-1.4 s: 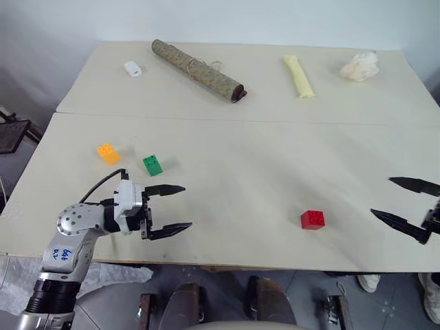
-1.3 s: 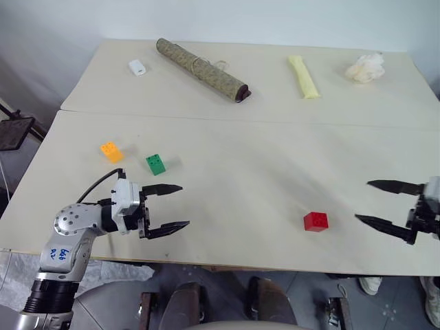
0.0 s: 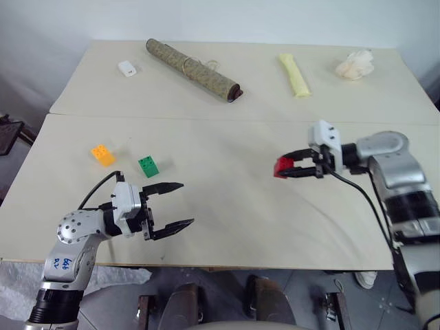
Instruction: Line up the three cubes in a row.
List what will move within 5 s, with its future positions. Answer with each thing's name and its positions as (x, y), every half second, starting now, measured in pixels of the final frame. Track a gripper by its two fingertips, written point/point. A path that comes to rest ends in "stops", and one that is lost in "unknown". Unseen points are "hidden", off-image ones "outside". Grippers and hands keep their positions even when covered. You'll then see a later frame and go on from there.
red cube block: (283, 167) (273, 167) (269, 166) (271, 167) (272, 167) (271, 167) (272, 167) (273, 166) (276, 166) (272, 166) (270, 165)
green cube block: (148, 166) (150, 166) (148, 167) (151, 166) (152, 165) (153, 167) (185, 169) (223, 167) (227, 163) (222, 163) (220, 162)
left gripper: (184, 185)/(195, 219) (144, 187)/(164, 214) (96, 198)/(125, 215) (80, 195)/(114, 205) (114, 159)/(142, 173) (147, 158)/(165, 175) (184, 164)/(194, 177) (225, 160)/(229, 177) (227, 154)/(231, 173) (205, 142)/(210, 169) (142, 158)/(157, 179)
right gripper: (281, 157)/(278, 173) (285, 152)/(281, 174) (300, 153)/(296, 183) (311, 166)/(305, 197) (305, 157)/(298, 189) (300, 161)/(291, 194) (309, 169)/(298, 201) (322, 174)/(309, 205) (326, 178)/(311, 209) (315, 175)/(301, 207) (298, 169)/(288, 202)

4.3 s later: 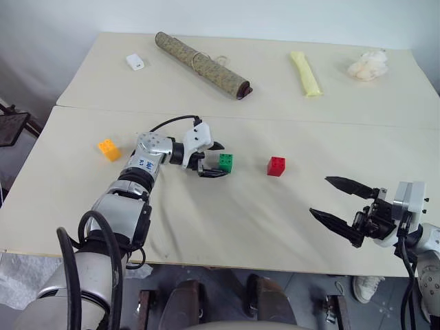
yellow cube block: (109, 150) hidden hidden (112, 150) (114, 150) (116, 149) (152, 146) (192, 163) (192, 161) (189, 161) (180, 163)
left gripper: (225, 148)/(229, 173) (171, 143)/(180, 170) (98, 180)/(123, 191) (76, 183)/(108, 182) (93, 165)/(118, 165) (110, 147)/(128, 148) (148, 142)/(162, 152) (192, 156)/(199, 172) (195, 148)/(202, 171) (188, 153)/(192, 169) (177, 155)/(180, 172)
right gripper: (324, 178)/(309, 209) (303, 171)/(292, 204) (290, 166)/(283, 198) (281, 163)/(275, 195) (279, 162)/(272, 194) (276, 161)/(269, 193) (288, 168)/(279, 199) (301, 172)/(288, 202) stops

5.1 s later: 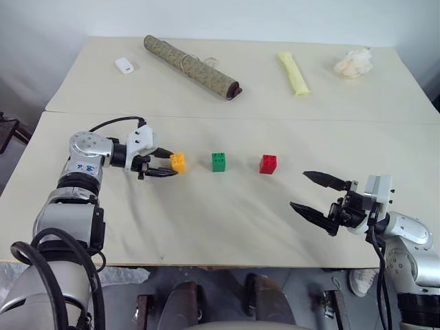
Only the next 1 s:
left gripper: (175, 155)/(178, 173) (145, 153)/(152, 174) (120, 150)/(132, 177)
right gripper: (302, 173)/(289, 202) (302, 160)/(294, 190) (300, 151)/(296, 180)

